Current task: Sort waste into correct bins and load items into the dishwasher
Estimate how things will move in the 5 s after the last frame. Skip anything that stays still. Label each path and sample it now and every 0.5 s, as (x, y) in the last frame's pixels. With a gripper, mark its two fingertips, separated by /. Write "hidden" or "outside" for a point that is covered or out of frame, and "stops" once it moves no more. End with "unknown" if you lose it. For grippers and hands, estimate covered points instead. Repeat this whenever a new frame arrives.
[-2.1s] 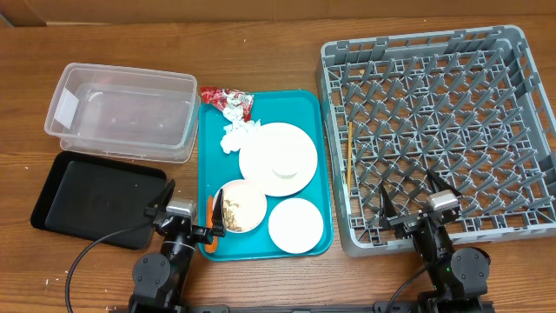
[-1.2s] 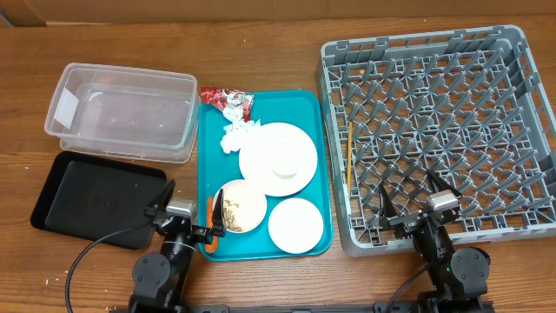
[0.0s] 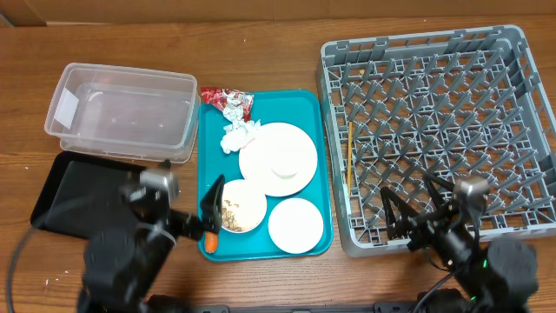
white cup: (284, 161) (284, 161) (289, 156) (291, 153) (289, 152) (286, 157) (286, 130) (300, 120) (316, 129) (316, 135) (377, 146)
robot's left gripper: (171, 162)/(222, 175) (230, 116)/(271, 126) (267, 160)/(303, 175) (265, 162)/(296, 175) (262, 136)/(290, 146) (274, 158)/(274, 158) (269, 116)/(269, 116) (308, 123)/(308, 123) (322, 132)/(322, 132) (320, 133)/(326, 136) (275, 101)/(286, 100)
robot's right gripper: (383, 189)/(423, 174) (371, 154)/(411, 157) (367, 155)/(405, 160) (367, 160)/(405, 166) (367, 161)/(405, 167) (367, 163)/(405, 169) (357, 146)/(387, 146) (329, 145)/(342, 127) (311, 155)/(322, 128) (312, 151)/(320, 127) (350, 151)/(374, 147)

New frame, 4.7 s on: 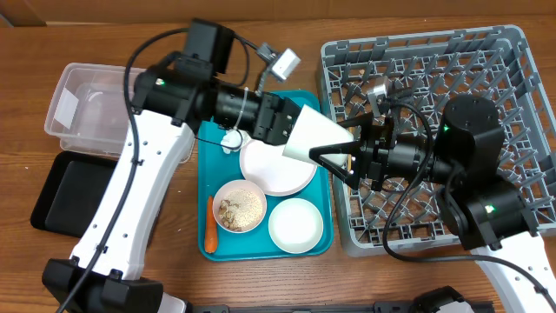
white cup: (316, 137) (407, 150) (457, 175) (466, 187) stops
large pink plate: (278, 159) (278, 159) (278, 159) (278, 159) (278, 159) (278, 159) (278, 159) (278, 159) (270, 159) (266, 149) (353, 112)
small pink bowl: (240, 206) (240, 206) (240, 206) (240, 206) (240, 206) (240, 206) (240, 206) (240, 206) (237, 210) (238, 227) (239, 230)
rice and peanut scraps: (240, 210) (240, 210) (240, 210) (240, 210) (240, 210) (240, 210) (240, 210) (240, 210) (237, 213) (237, 230) (237, 234)
robot's left gripper: (311, 123)/(321, 128) (271, 98)/(281, 97) (267, 103)/(279, 101) (256, 122)/(275, 122) (252, 144)/(280, 151) (237, 160)/(261, 162) (225, 144)/(255, 144) (224, 147)/(254, 146) stops
robot's right gripper: (313, 152)/(324, 132) (393, 153)/(420, 160) (473, 171)/(496, 193) (462, 161)/(496, 196) (434, 134)/(472, 157) (360, 154)/(393, 156) (284, 192)/(319, 187) (283, 177)/(315, 185) (293, 180)/(301, 184) (307, 164)/(307, 164) (361, 135)/(361, 135)

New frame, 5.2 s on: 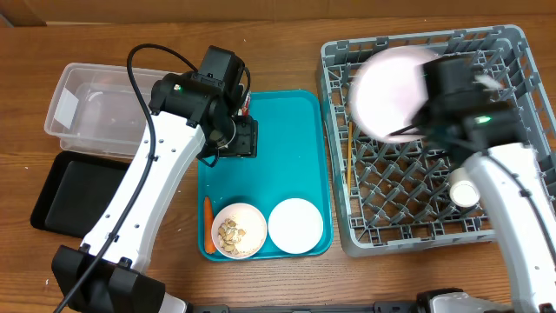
large pink plate: (397, 94) (427, 96) (458, 99) (477, 101) stops
small pink bowl: (239, 230) (239, 230) (239, 230) (239, 230) (239, 230) (239, 230) (239, 228) (240, 226) (242, 225) (245, 224) (244, 208)
rice and peanut scraps: (237, 234) (237, 234) (237, 234) (237, 234) (237, 234) (237, 234) (237, 233) (237, 232) (239, 231) (241, 230) (241, 214)
robot's left gripper: (224, 149)/(253, 149) (224, 149)/(254, 148) (222, 149)/(255, 149) (220, 150)/(256, 150) (216, 158)/(255, 158) (220, 209)/(253, 210) (209, 216)/(235, 216) (218, 217)/(239, 219) (223, 215)/(241, 217) (220, 214)/(233, 215) (228, 206)/(228, 206)
robot's right gripper: (445, 123)/(445, 123) (530, 87)/(531, 87) (513, 90)/(514, 90) (438, 91)/(484, 83) (353, 114)/(402, 113) (334, 128)/(379, 134) (334, 130)/(378, 137) stops

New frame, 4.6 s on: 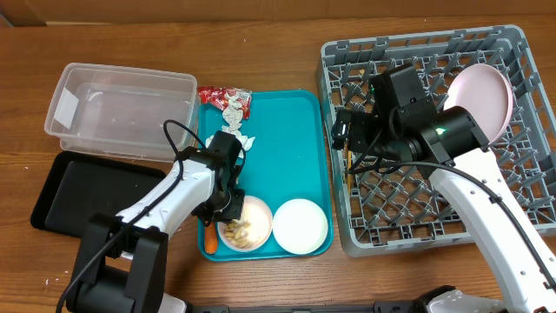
small pink bowl: (245, 223) (243, 204) (242, 184) (167, 189) (99, 205) (63, 208) (64, 204) (59, 196) (59, 186) (61, 177) (63, 172)
rice and peanut scraps: (242, 230) (241, 210) (241, 190) (181, 196) hidden hidden (123, 213) (119, 211) stops
robot's left gripper: (223, 218)/(228, 219) (228, 197)/(228, 197) (225, 177)/(225, 177) (128, 200)/(128, 200) (76, 238)/(76, 238) (46, 234)/(46, 234) (47, 226)/(47, 226) (40, 217)/(40, 217) (41, 187)/(42, 187) (41, 170)/(41, 170) (47, 160)/(47, 160)
robot's right gripper: (335, 133)/(379, 139) (335, 133)/(380, 140) (323, 132)/(366, 139) (322, 132)/(364, 139) (324, 138)/(367, 145) stops

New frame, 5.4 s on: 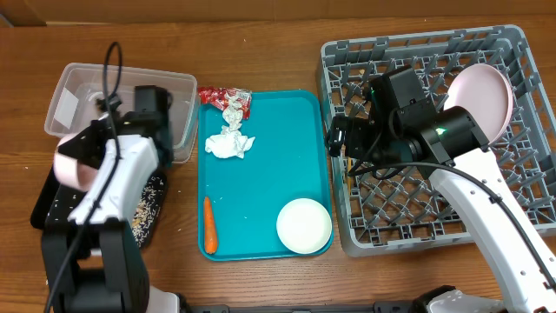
small pink bowl: (77, 163) (261, 122) (306, 145) (300, 133) (308, 132) (327, 130) (403, 79) (429, 82) (437, 92) stops
robot's left gripper: (65, 149)/(65, 149) (239, 109)/(240, 109) (278, 135)/(278, 135) (271, 137)/(272, 137) (284, 145)/(285, 145) (281, 145)/(300, 144) (217, 107)/(268, 104) (207, 127)/(259, 123) (205, 131)/(256, 127) (203, 134)/(255, 132) (201, 136)/(253, 134)
robot's right gripper: (328, 142)/(371, 149) (327, 139)/(370, 146) (332, 140)/(375, 145) (295, 148)/(325, 138) (321, 134)/(332, 132) (351, 131)/(351, 131) (455, 90)/(455, 90) (463, 96)/(464, 96) (454, 100)/(454, 100) stops

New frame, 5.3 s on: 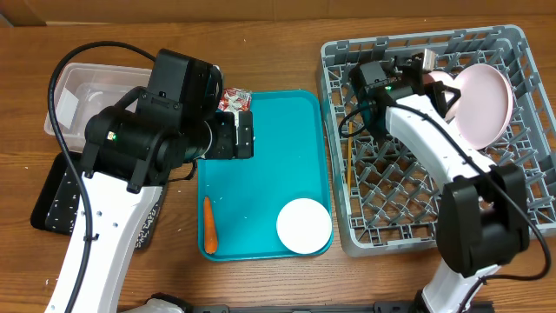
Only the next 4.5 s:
small pink bowl: (440, 94) (439, 96) (437, 97) (422, 106) (411, 113) (410, 114) (408, 115) hidden hidden hidden
robot's right gripper: (459, 96)/(459, 96) (450, 103)/(450, 103) (460, 104)/(460, 104) (443, 109)/(450, 108) (427, 115)/(432, 114) (420, 143)/(438, 138) (400, 118)/(432, 117) (329, 121)/(378, 118) (282, 134)/(326, 131) (297, 139)/(341, 141)

